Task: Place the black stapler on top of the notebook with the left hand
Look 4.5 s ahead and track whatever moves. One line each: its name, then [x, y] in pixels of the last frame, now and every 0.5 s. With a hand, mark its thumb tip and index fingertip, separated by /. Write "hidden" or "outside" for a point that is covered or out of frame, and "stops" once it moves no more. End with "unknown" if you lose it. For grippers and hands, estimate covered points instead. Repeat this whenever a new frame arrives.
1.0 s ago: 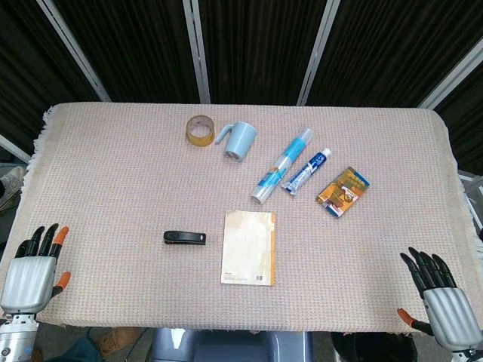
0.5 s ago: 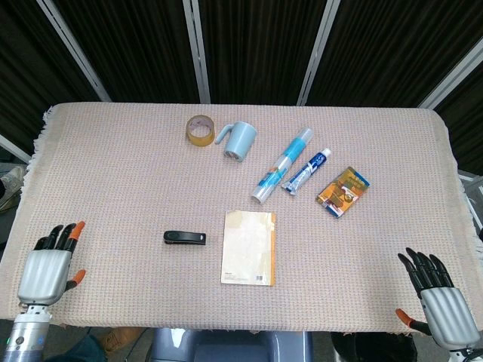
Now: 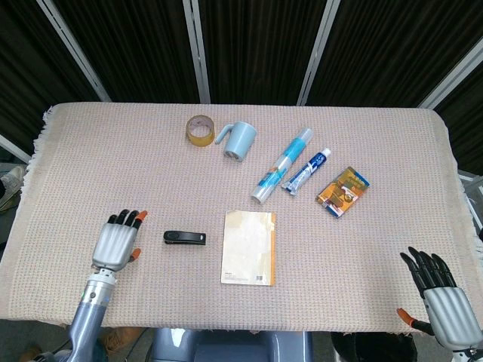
black stapler: [185, 238] [185, 238] [185, 238] [191, 239] [205, 244] [244, 244] [253, 246] [248, 247] stops
left hand: [139, 250]/[146, 212] [176, 250]/[186, 219] [185, 246]/[190, 224] [192, 244]/[197, 224] [204, 250]/[211, 229] [244, 250]/[252, 228] [253, 253]/[263, 230] [249, 257]/[263, 227] [240, 256]/[260, 215] [121, 259]/[123, 211]

